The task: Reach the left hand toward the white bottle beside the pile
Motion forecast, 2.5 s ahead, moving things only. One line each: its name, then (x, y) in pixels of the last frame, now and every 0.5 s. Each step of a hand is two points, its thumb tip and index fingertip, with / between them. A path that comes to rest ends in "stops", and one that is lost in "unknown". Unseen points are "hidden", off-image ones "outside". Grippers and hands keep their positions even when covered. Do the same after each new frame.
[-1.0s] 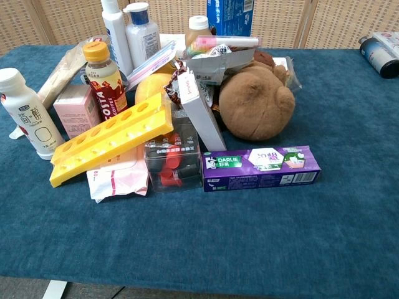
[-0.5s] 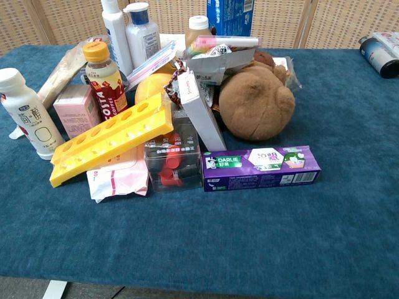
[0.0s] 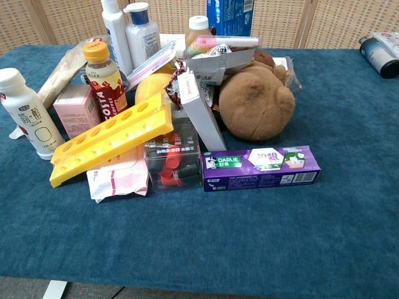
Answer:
white drink bottle: (31, 115) (31, 115) (31, 115) (27, 119) (16, 86) (9, 52)
long beige plastic-wrapped packet: (59, 82) (59, 82) (59, 82) (57, 82) (52, 86) (46, 91)
left robot hand: outside outside (31, 120)/(14, 46) (32, 114)/(16, 80) (24, 98)/(7, 74) outside

